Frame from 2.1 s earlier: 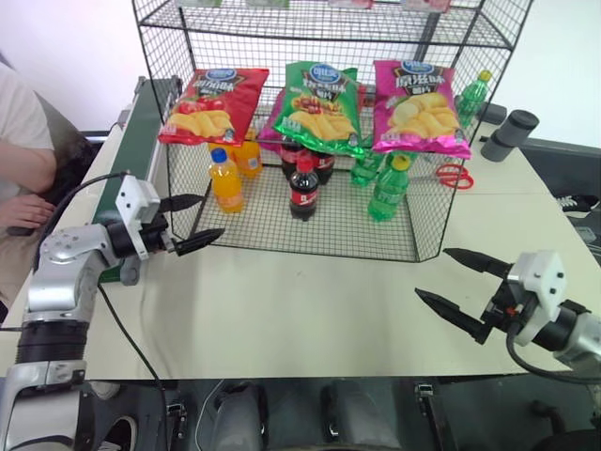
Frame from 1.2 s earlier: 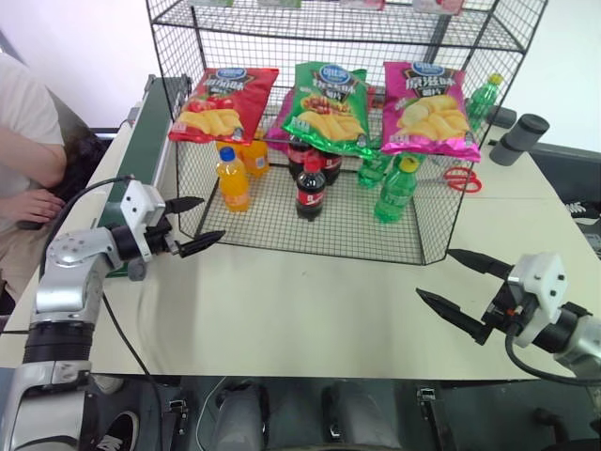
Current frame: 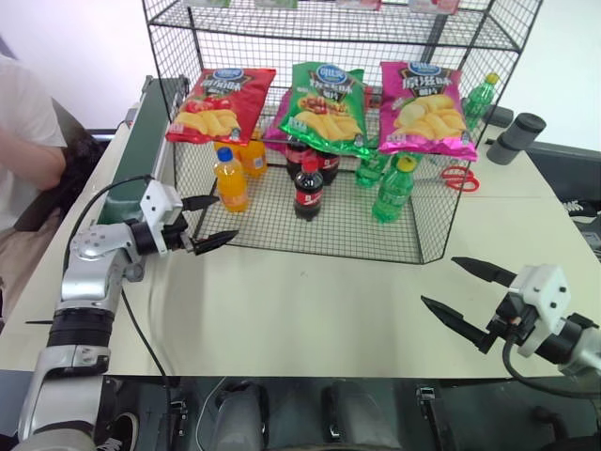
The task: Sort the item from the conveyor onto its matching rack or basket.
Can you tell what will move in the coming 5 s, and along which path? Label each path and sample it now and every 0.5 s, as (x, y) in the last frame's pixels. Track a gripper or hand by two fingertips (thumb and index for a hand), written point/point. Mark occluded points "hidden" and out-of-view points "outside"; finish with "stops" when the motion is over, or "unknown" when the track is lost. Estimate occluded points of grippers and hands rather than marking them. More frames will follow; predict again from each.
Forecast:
green chip bag: (326, 109) (326, 109) (190, 112) (21, 115) (39, 103) (94, 94) (161, 95) (154, 110) (145, 127) (139, 146) (131, 165)
left gripper: (220, 198)/(239, 231) (223, 201)/(241, 234) (223, 203)/(241, 236) (224, 206)/(241, 239) (224, 206)/(241, 240) (224, 207)/(241, 242) (224, 210)/(240, 243) (216, 210)/(234, 244) (201, 206)/(222, 242) (157, 196)/(183, 236) (100, 200)/(128, 240)
right gripper: (451, 258)/(421, 296) (453, 263)/(422, 300) (452, 263)/(422, 299) (452, 262)/(422, 299) (447, 260)/(416, 297) (441, 260)/(412, 297) (437, 260)/(408, 298) (429, 255)/(400, 292) (414, 245)/(387, 283) (383, 237)/(362, 277) (346, 238)/(333, 284)
hand on the left: outside (274, 73)/(300, 62) (161, 64)/(176, 50) (2, 45)/(4, 35) outside (71, 62)/(93, 64) (147, 108)/(159, 89) (127, 144)/(138, 120) (75, 184)/(88, 177) (56, 199)/(68, 198) (53, 198)/(65, 199)

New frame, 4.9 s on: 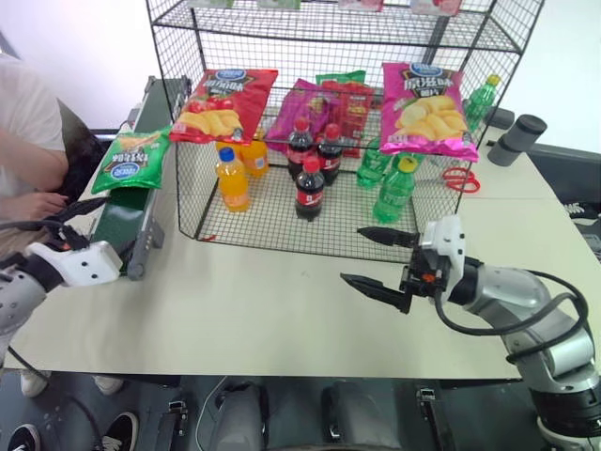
green chip bag: (133, 161) (123, 183) (116, 205) (111, 229) (116, 217) (148, 219) (223, 268) (302, 214) (320, 201) (333, 199) (359, 191)
left gripper: (108, 198)/(136, 240) (87, 204)/(112, 244) (93, 210)/(114, 251) (99, 215)/(115, 252) (116, 225)/(119, 231) (140, 220)/(142, 226) (202, 250)/(200, 255) (261, 189)/(259, 195) (272, 175)/(272, 182) (263, 183)/(269, 200) (260, 189)/(266, 221)
right gripper: (356, 230)/(340, 274) (327, 257)/(319, 307) (326, 264)/(319, 314) (329, 261)/(322, 310) (334, 251)/(325, 297) (338, 243)/(328, 288) (358, 242)/(350, 279) (386, 235)/(387, 259) (381, 234)/(370, 246) (370, 227)/(363, 235) (373, 216)/(369, 220)
hand on the left: (55, 197)/(68, 198) (48, 198)/(60, 202) (47, 199)/(58, 203) (50, 198)/(61, 202) (48, 199)/(59, 203) (46, 199)/(56, 204) outside (40, 205)/(51, 210) (42, 203)/(53, 208) stops

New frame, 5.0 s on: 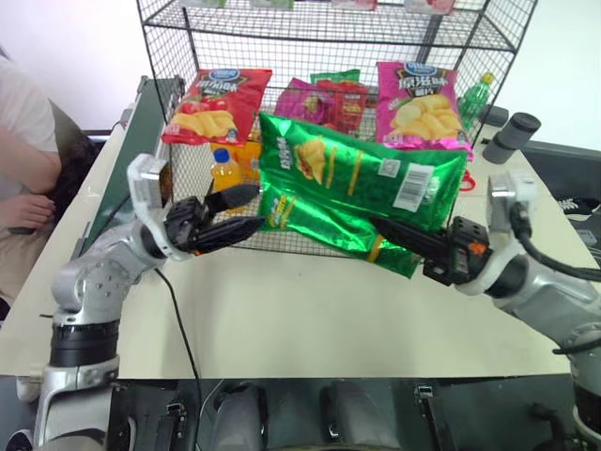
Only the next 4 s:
green chip bag: (359, 191) (335, 141) (335, 99) (334, 92) (327, 92) (303, 93) (302, 105) (312, 108) (314, 109)
left gripper: (260, 189)/(266, 221) (216, 183)/(249, 211) (210, 187)/(249, 212) (214, 187)/(254, 211) (216, 185)/(255, 210) (220, 189)/(259, 212) (222, 188)/(260, 212) (231, 199)/(262, 230) (199, 222)/(220, 250)
right gripper: (373, 216)/(369, 220) (366, 152)/(360, 158) (365, 104)/(362, 112) (354, 97)/(351, 104) (342, 100)/(340, 106) (311, 85)/(308, 91) (279, 90)/(276, 106) (352, 111)/(308, 143) (427, 258)/(402, 298)
hand on the left: (45, 200)/(55, 205) (42, 202)/(52, 206) (41, 202)/(51, 207) (37, 204)/(48, 209) (36, 205)/(47, 210) (28, 209)/(39, 213) (27, 210)/(39, 214) (36, 204)/(47, 210) (39, 204)/(50, 209)

